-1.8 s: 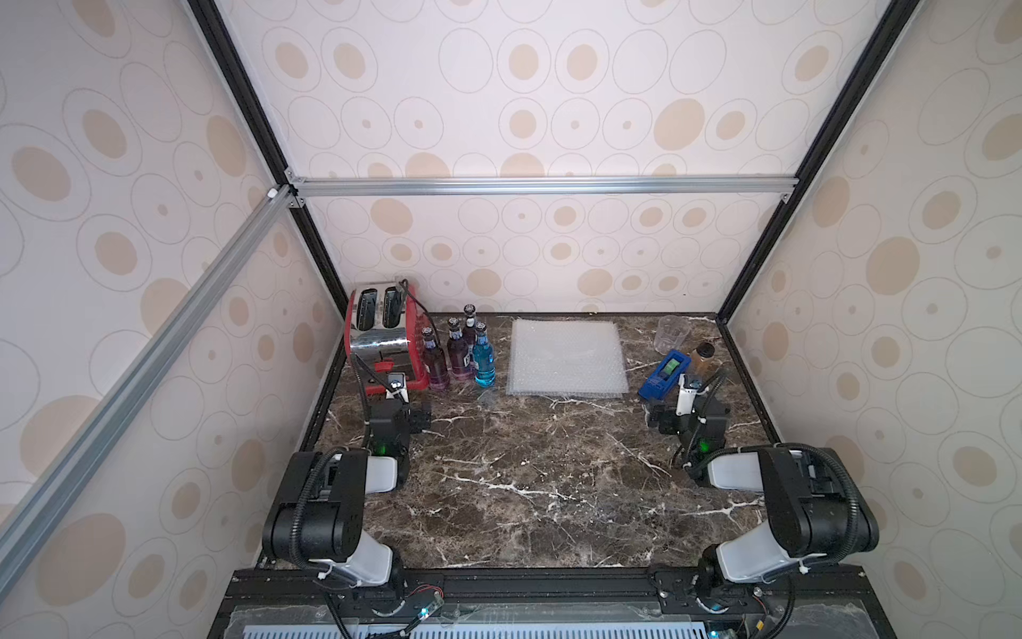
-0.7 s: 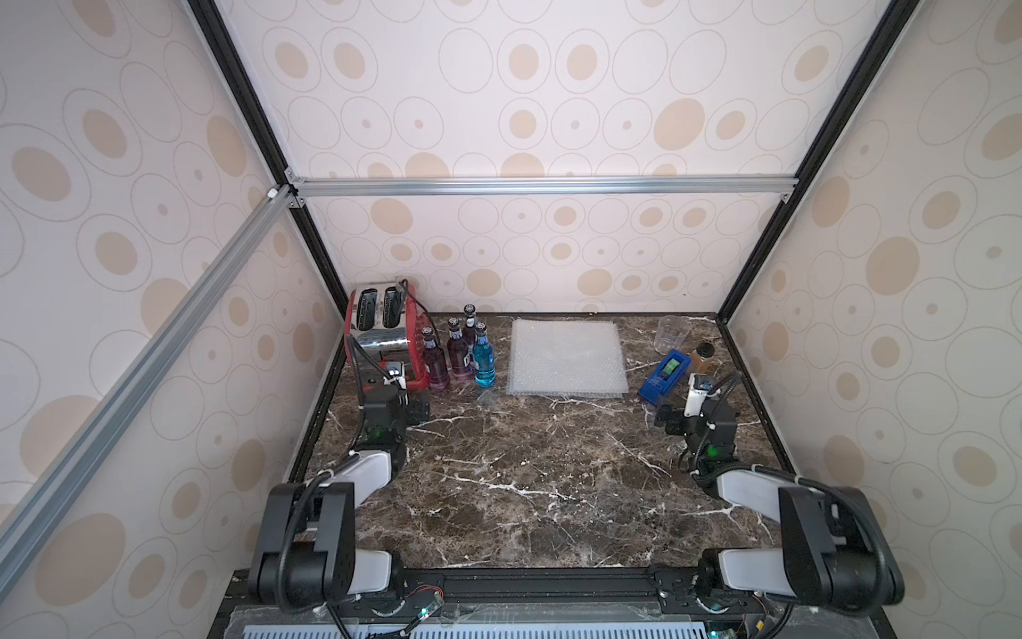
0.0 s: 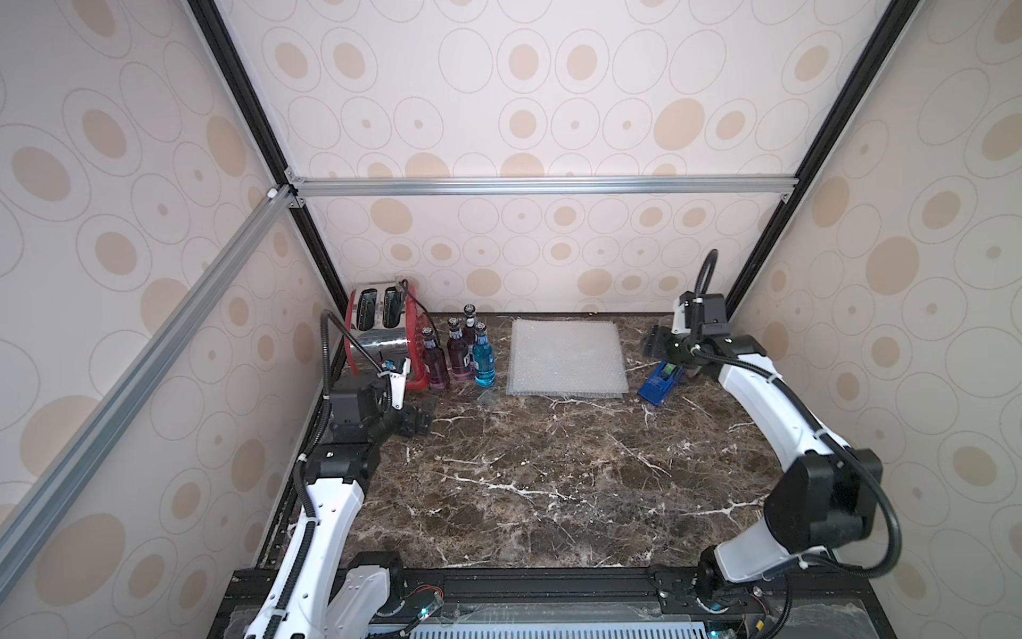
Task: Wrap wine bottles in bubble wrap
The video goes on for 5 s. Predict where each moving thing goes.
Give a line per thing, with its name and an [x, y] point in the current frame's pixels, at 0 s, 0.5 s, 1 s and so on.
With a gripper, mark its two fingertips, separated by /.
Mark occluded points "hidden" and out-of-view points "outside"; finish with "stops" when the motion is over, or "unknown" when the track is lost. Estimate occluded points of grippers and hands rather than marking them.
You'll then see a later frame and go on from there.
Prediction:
clear bubble wrap sheet: [567, 356] [567, 356] [567, 356] [567, 357] [570, 363] [574, 389] [584, 438] [581, 447] stops
robot's left gripper: [392, 392]/[435, 402] [407, 407]/[446, 419] [409, 407]/[448, 420] [410, 408]/[448, 420] [411, 408]/[449, 420] stops
robot's right gripper: [641, 342]/[667, 350] [611, 372]/[629, 377] [613, 371]/[628, 375] [619, 377]/[620, 377] [622, 379]/[623, 379] [621, 424]/[622, 425] [647, 465]/[649, 465] [629, 458]/[630, 458] [628, 462]/[629, 462] [628, 453]/[656, 451] [623, 451]/[646, 452]

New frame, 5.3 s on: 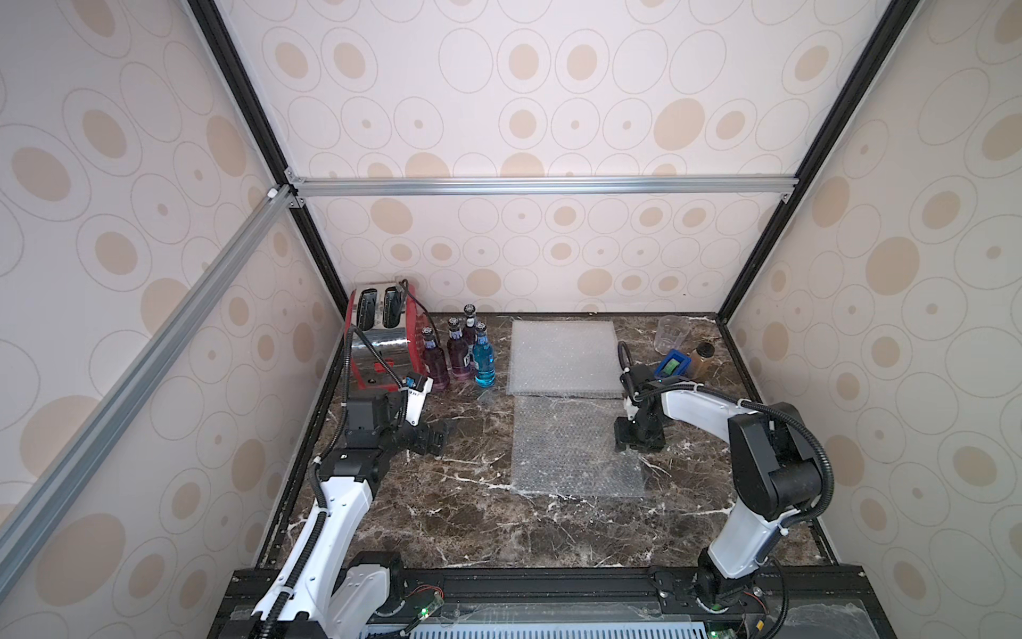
clear bubble wrap sheet: [577, 446] [558, 444] [554, 444] [554, 444] [554, 444] [558, 447] [569, 455] stops
blue glass bottle: [482, 358] [482, 358] [482, 358] [482, 358] [481, 358] [482, 365] [502, 391] [507, 410] [508, 421] [519, 430] [534, 438]
robot's left gripper: [419, 408]/[456, 423] [419, 409]/[456, 424] [421, 410]/[457, 425] [428, 411]/[463, 429] [430, 413]/[465, 431] [431, 414]/[465, 432] [444, 396]/[476, 416] [491, 391]/[513, 417] [509, 400]/[524, 417] [510, 409]/[523, 418] [533, 427]/[549, 424]
robot's right gripper: [615, 450]/[637, 452] [594, 448]/[620, 449] [566, 388]/[595, 386] [492, 351]/[516, 345] [467, 334]/[484, 327] [471, 334]/[480, 330] [498, 355]/[508, 352] [511, 377]/[520, 378] [506, 377]/[515, 378] [509, 374]/[527, 378] [611, 411]/[633, 420]

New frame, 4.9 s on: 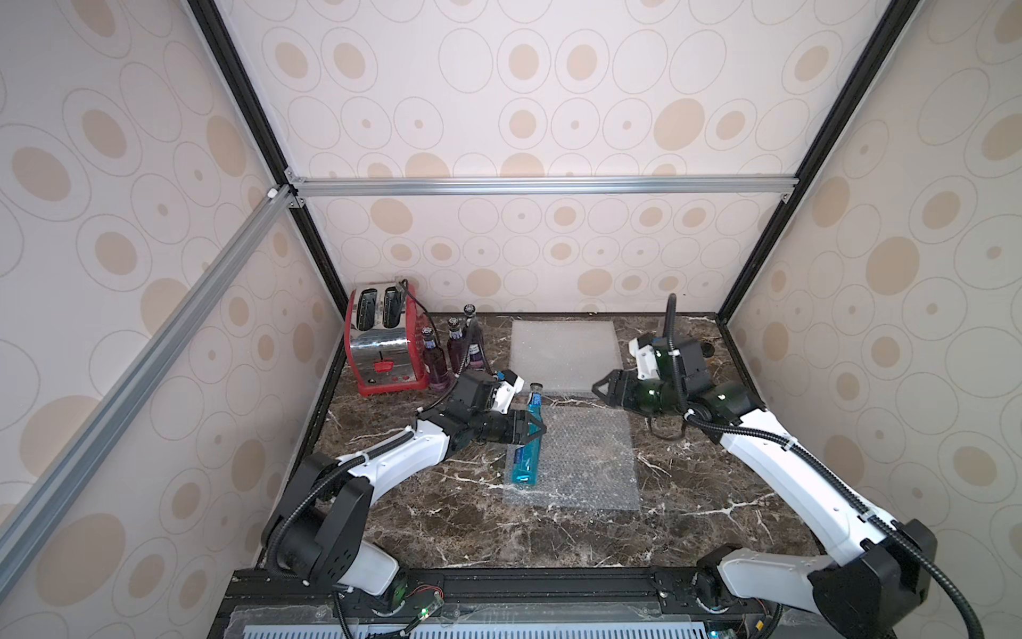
clear bubble wrap sheet: [570, 457] [570, 457] [565, 454] [550, 446] [546, 443] [546, 443] [544, 442] [540, 441] [531, 439] stops
blue glass bottle: [529, 438] [556, 441] [556, 441] [554, 448] stops
robot's left gripper: [529, 428]/[544, 427] [551, 435]/[568, 429] [552, 435]/[570, 429] [553, 442]/[571, 436] [550, 442]/[568, 437] [544, 440]/[562, 435] [543, 440]/[565, 435] [541, 435]/[568, 428] [549, 413]/[572, 408] [551, 419]/[567, 415] [550, 424]/[561, 422]
robot's right gripper: [595, 390]/[617, 398] [633, 466]/[650, 472] [625, 478]/[633, 481] [607, 465]/[612, 468] [605, 464]/[611, 467] [597, 457]/[613, 464] [584, 449]/[596, 456] [576, 449]/[587, 456] [559, 446]/[571, 451] [552, 445]/[564, 449] [548, 447]/[560, 451]

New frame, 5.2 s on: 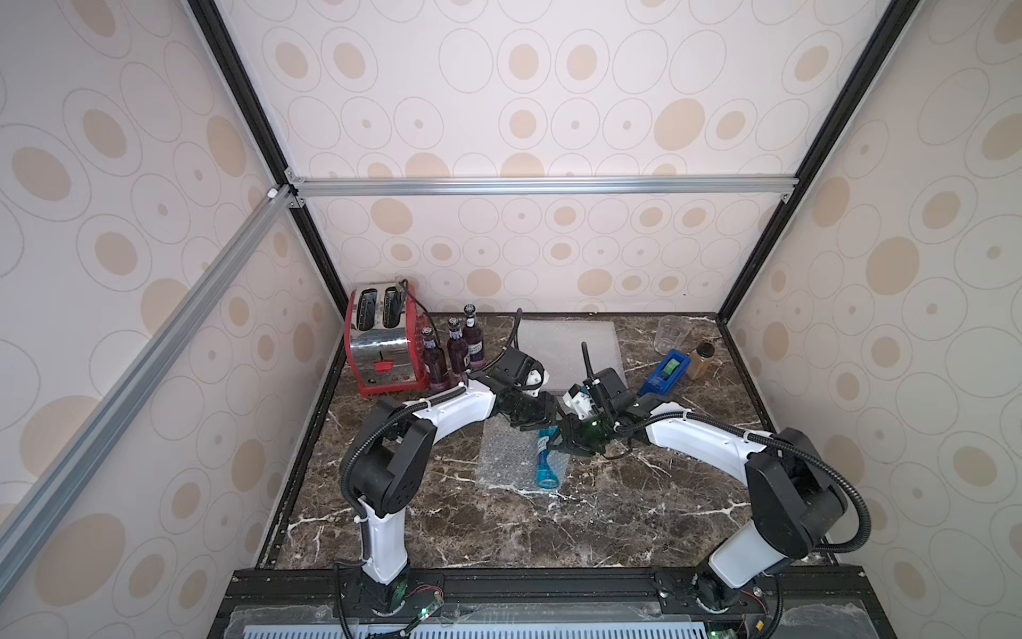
robot's left gripper: [550, 425]/[568, 421] [556, 424]/[561, 424] [541, 428]/[542, 427] [530, 436]/[531, 436] [527, 440]/[528, 440] [520, 447]/[522, 447] [524, 447]/[525, 447] [524, 447]/[525, 447] [503, 438]/[522, 433] [478, 433]/[495, 426] [487, 436]/[489, 435]
robot's right gripper: [547, 446]/[558, 450] [544, 445]/[554, 449] [548, 448]/[561, 451] [554, 451]/[578, 456] [535, 459]/[560, 463] [528, 460]/[549, 464] stops

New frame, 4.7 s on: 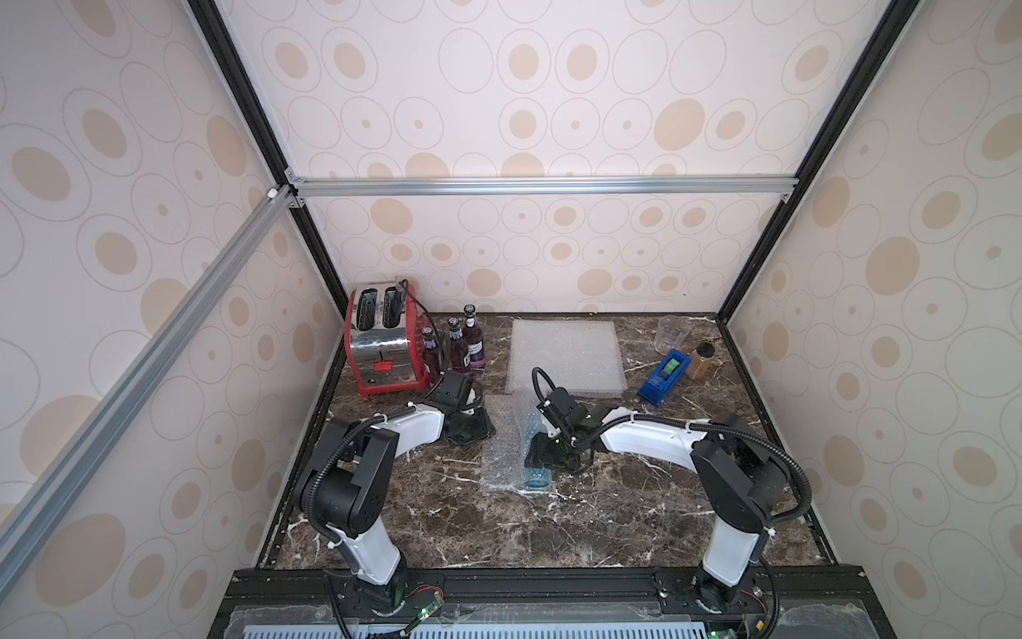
robot's left gripper: [482, 436]/[494, 431] [489, 433]/[490, 432] [503, 421]/[504, 420] [476, 427]/[490, 422] [487, 437]/[491, 435] [502, 424]/[503, 424] [532, 425]/[533, 424] [534, 425]/[535, 425] stops
robot's right gripper: [528, 465]/[547, 468] [527, 465]/[546, 468] [525, 464]/[544, 467] [525, 464]/[544, 467] [525, 464]/[544, 467] [525, 464]/[544, 467] [525, 464]/[543, 467] [526, 464]/[545, 467] [538, 464]/[562, 465] [524, 466]/[557, 457] [508, 477]/[535, 455]

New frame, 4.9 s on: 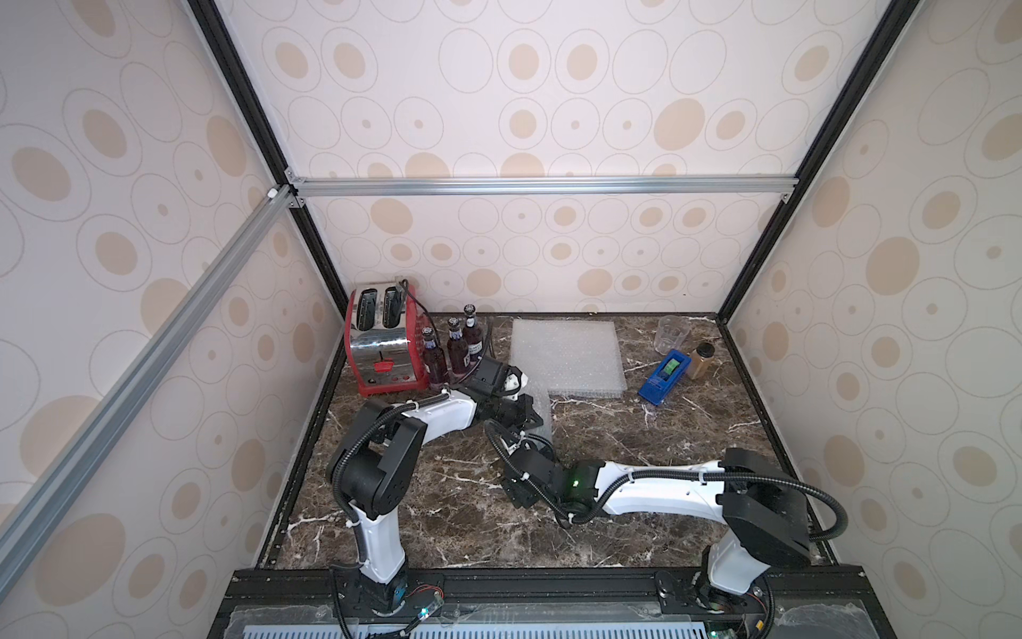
robot's left gripper: [539, 423]/[541, 423] [539, 423]/[541, 422] [541, 423]/[548, 420] [540, 421]/[552, 417] [534, 421]/[546, 417] [532, 423]/[545, 419] [534, 424]/[549, 420] [535, 415]/[550, 414] [548, 431]/[560, 433] stops
robot's right gripper: [506, 478]/[535, 456] [527, 458]/[529, 457] [557, 459]/[558, 458] [563, 459]/[576, 460] [558, 440]/[581, 441] [567, 430]/[573, 431] [570, 432]/[573, 433] [569, 431]/[572, 432] [571, 431]/[574, 432] [578, 440]/[581, 441] [574, 463]/[575, 463]

